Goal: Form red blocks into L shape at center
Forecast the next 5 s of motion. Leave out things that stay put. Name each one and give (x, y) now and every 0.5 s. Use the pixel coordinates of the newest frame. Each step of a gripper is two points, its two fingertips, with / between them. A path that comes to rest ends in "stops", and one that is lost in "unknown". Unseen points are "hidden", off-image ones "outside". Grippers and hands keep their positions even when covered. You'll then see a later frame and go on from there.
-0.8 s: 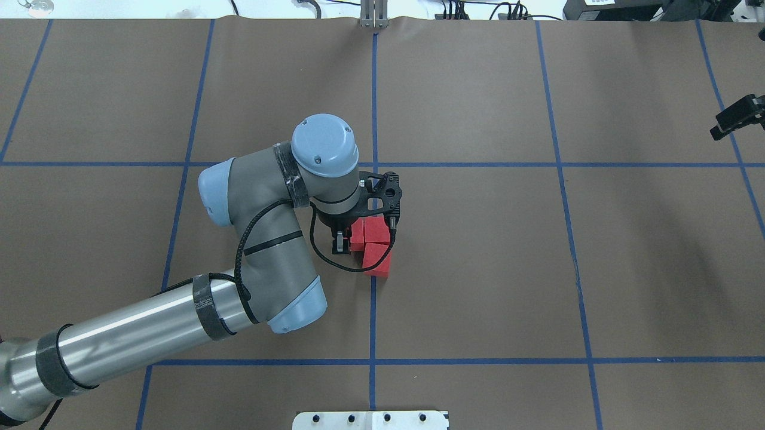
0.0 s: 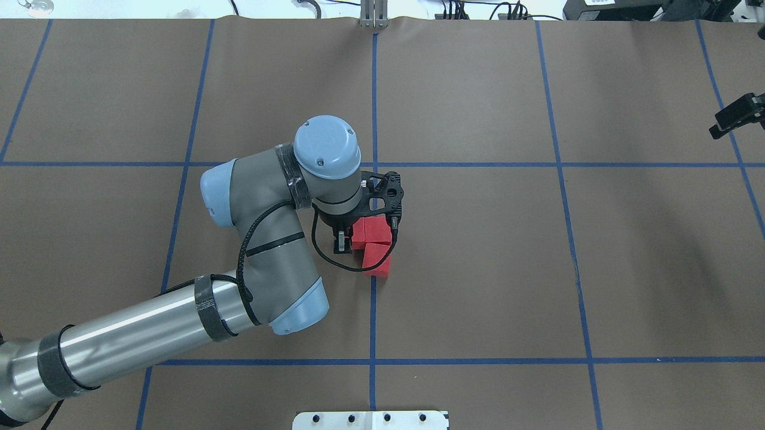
robot's left gripper: (348, 222)/(348, 246) (350, 221)/(349, 246) (351, 218)/(350, 247) (351, 208)/(350, 248) (340, 182)/(339, 227) (267, 127)/(272, 171) (107, 101)/(127, 137) outside outside outside outside
robot's right gripper: (715, 134)/(761, 125) (715, 134)/(761, 125) (715, 134)/(761, 125) (715, 133)/(761, 124) (734, 131)/outside outside outside outside outside stops

